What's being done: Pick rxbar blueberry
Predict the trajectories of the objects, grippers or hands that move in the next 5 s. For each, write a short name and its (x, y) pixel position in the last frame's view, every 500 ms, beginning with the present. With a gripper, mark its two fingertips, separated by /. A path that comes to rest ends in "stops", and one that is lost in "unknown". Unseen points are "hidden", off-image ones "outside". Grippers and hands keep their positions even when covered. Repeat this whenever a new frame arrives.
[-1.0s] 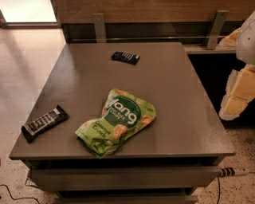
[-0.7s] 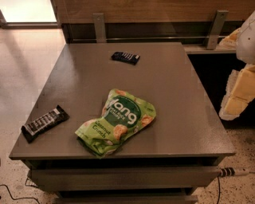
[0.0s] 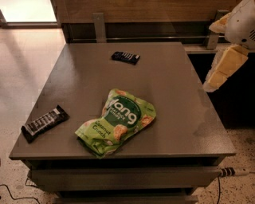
robot gripper: (208, 88)/(210, 28) (182, 71)/(192, 20) (157, 70)/(172, 27) (154, 69)/(170, 33) (153, 67)/(170, 34) (148, 66)/(166, 36) (137, 66)/(155, 39) (133, 67)/(152, 43) (130, 69)/(146, 47) (126, 69)/(142, 48) (125, 68)/(140, 48)

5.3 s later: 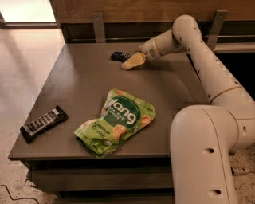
dark blue snack bar: (126, 58) (125, 58) (127, 56) (127, 56) (127, 56) (127, 56) (127, 56) (127, 56) (126, 56) (125, 51) (123, 46)
robot gripper: (124, 67)/(138, 49) (125, 64)/(135, 50) (128, 59)/(131, 53) (128, 59)/(131, 53) (128, 59)/(131, 53) (128, 59)/(131, 53) (128, 59)/(131, 53) (128, 59)/(131, 53) (127, 59)/(131, 53) (126, 54)/(130, 48) (125, 49)/(129, 42)

